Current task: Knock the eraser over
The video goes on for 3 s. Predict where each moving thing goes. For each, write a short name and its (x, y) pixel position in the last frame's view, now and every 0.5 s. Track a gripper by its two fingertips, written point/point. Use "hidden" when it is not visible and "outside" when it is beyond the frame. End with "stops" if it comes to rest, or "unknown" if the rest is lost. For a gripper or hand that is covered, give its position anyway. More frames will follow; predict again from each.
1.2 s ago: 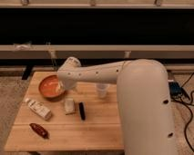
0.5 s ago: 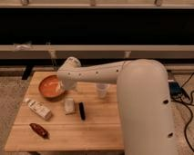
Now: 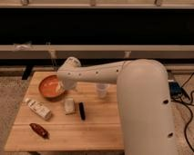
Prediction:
black eraser: (82, 111) (82, 111) (82, 111) (82, 111) (82, 111) (81, 112) (75, 114)
robot's right gripper: (77, 92)/(57, 93) (77, 92)/(57, 93) (77, 92)/(57, 93) (83, 92)/(64, 92) (88, 99)/(67, 99) (84, 105)/(62, 105) (78, 108)/(56, 106)

